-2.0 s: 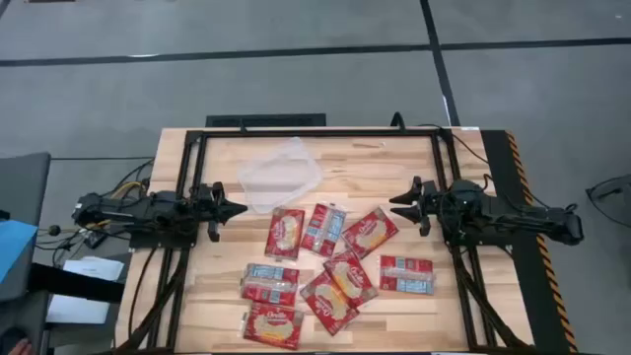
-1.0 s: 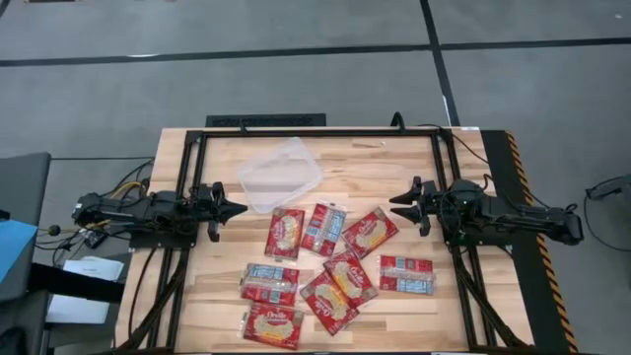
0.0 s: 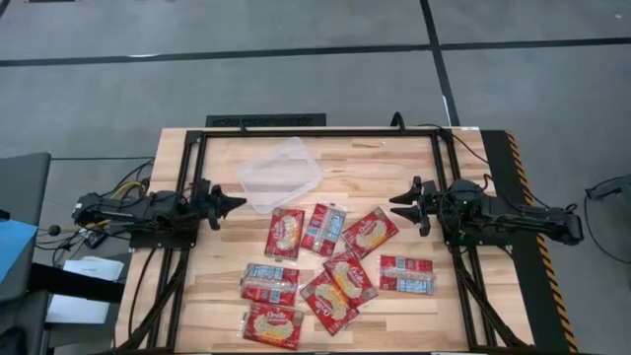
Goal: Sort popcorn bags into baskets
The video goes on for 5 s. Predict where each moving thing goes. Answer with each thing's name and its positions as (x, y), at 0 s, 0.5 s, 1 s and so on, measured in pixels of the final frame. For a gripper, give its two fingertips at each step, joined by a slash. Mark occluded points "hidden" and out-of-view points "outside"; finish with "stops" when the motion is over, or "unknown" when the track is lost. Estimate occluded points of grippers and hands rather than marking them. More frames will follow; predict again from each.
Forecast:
robot's left gripper: (246, 200)/(246, 200) (241, 185)/(241, 185) (238, 180)/(238, 180) (229, 176)/(223, 177) (249, 214)/(254, 220) (247, 231)/(260, 236) (259, 232)/(271, 233) (270, 238)/(282, 239) stops
robot's right gripper: (390, 211)/(389, 201) (389, 200)/(391, 190) (390, 193)/(392, 187) (393, 193)/(393, 187) (390, 185)/(392, 176) (375, 200)/(381, 194) (358, 211)/(363, 204) (326, 222)/(328, 215) (308, 231)/(308, 229) (305, 238)/(305, 236) (300, 238)/(300, 237)

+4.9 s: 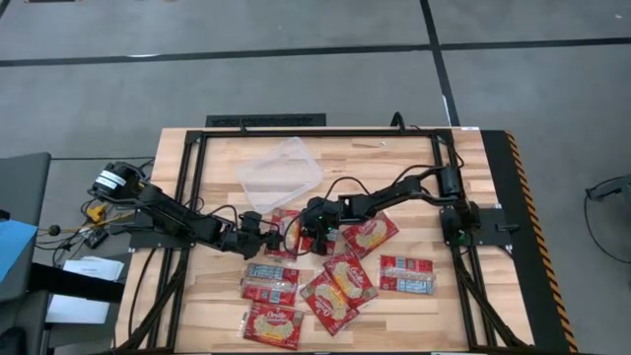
red popcorn bag: (283, 235) (284, 236) (286, 234) (284, 199) (277, 172) (281, 172) (287, 175) (292, 176) (297, 177) stops
robot's left gripper: (274, 237)/(285, 238) (278, 239)/(283, 239) (286, 246)/(287, 245) (282, 207)/(283, 207) (274, 171)/(274, 170) (281, 174)/(282, 174) (290, 181)/(295, 178) (290, 177)/(303, 170) (288, 176)/(302, 170) (278, 188)/(290, 185) (283, 185)/(284, 185)
robot's right gripper: (300, 238)/(300, 237) (299, 238)/(299, 237) (307, 229)/(307, 228) (327, 181)/(327, 179) (338, 173)/(339, 171) stops

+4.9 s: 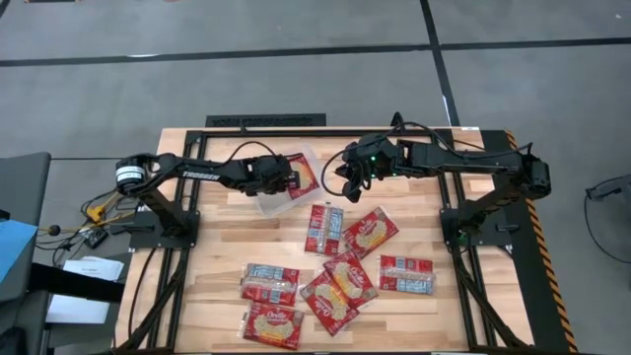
robot's left gripper: (284, 184)/(285, 184) (282, 186)/(282, 186) (284, 175)/(284, 175) (254, 163)/(254, 163) (238, 164)/(238, 164) (214, 158)/(214, 158) (211, 159)/(211, 159) (209, 159)/(209, 159) (209, 160)/(209, 160) (209, 160)/(209, 160) (225, 191)/(229, 192)
robot's right gripper: (336, 173)/(337, 170) (322, 187)/(323, 183) (309, 188)/(309, 186) (290, 190)/(290, 189) (285, 192)/(285, 191) (276, 190)/(276, 189) (276, 190)/(276, 190) (281, 185)/(281, 185) (289, 188)/(289, 188) (293, 179)/(293, 179) (311, 172)/(311, 170)

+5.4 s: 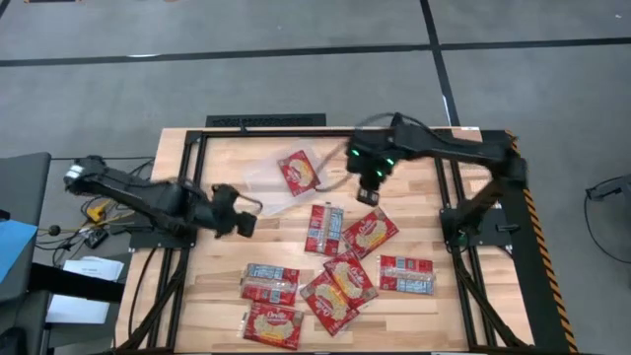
red popcorn bag with blue label: (324, 230) (324, 230) (323, 230) (317, 232) (315, 229) (308, 216) (301, 202) (290, 198) (279, 195) (273, 192) (274, 193)
robot's left gripper: (244, 218)/(256, 222) (278, 237)/(290, 240) (296, 239)/(308, 240) (303, 235)/(316, 237) (310, 237)/(316, 238) (319, 238)/(319, 238) (297, 206)/(297, 206) (263, 185)/(263, 185) (267, 195)/(267, 195) (269, 197)/(276, 195) (278, 201)/(287, 200)
robot's right gripper: (361, 191)/(361, 190) (350, 214)/(350, 213) (341, 224)/(341, 223) (331, 231)/(331, 230) (329, 232)/(329, 231) (332, 226)/(332, 225) (342, 194)/(343, 193) (338, 197)/(339, 195) (337, 199)/(337, 198) (336, 197)/(336, 195) (352, 205)/(352, 204)

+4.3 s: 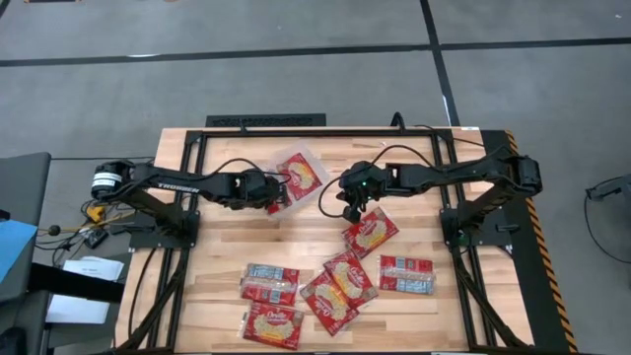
red popcorn bag: (370, 233) (369, 234) (368, 235) (346, 230) (334, 231) (334, 232) (329, 233) (326, 235) (320, 236) stops
robot's left gripper: (270, 197)/(273, 196) (269, 199)/(279, 197) (275, 218)/(282, 218) (283, 238)/(291, 238) (294, 235)/(301, 235) (295, 229)/(302, 229) (296, 231)/(303, 232) (301, 238)/(313, 239) (302, 238)/(314, 239) (304, 238)/(315, 240) (312, 239)/(313, 239)
robot's right gripper: (336, 198)/(337, 196) (332, 195)/(333, 194) (382, 235)/(382, 234) (353, 239)/(353, 238) (342, 232)/(342, 231) (348, 222)/(348, 221) (333, 225)/(333, 224) (328, 225)/(328, 225) (342, 232)/(342, 232) (325, 231)/(325, 231) (332, 213)/(332, 212)

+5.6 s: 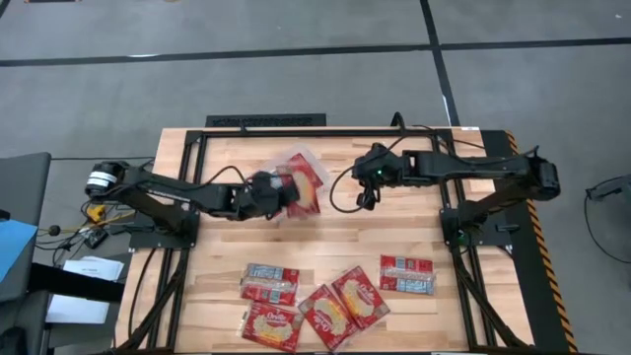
red popcorn bag: (299, 191) (287, 167) (290, 173) (291, 175) (292, 175) (294, 175) (296, 175) stops
robot's left gripper: (296, 192)/(296, 192) (289, 171)/(290, 171) (294, 176)/(296, 175) (296, 178)/(305, 172) (292, 184)/(303, 178) (285, 189)/(293, 186) (286, 190)/(286, 190) (287, 186)/(287, 186) (282, 179)/(282, 179) (266, 182)/(266, 182) (255, 182)/(255, 182)
robot's right gripper: (352, 178)/(352, 178) (349, 183)/(349, 182) (347, 180)/(348, 178) (346, 179)/(347, 177) (345, 180)/(346, 179) (344, 179)/(345, 178) (344, 179)/(345, 177) (344, 179)/(345, 177) (321, 185)/(321, 184) (293, 198)/(293, 197) (288, 200)/(288, 199)

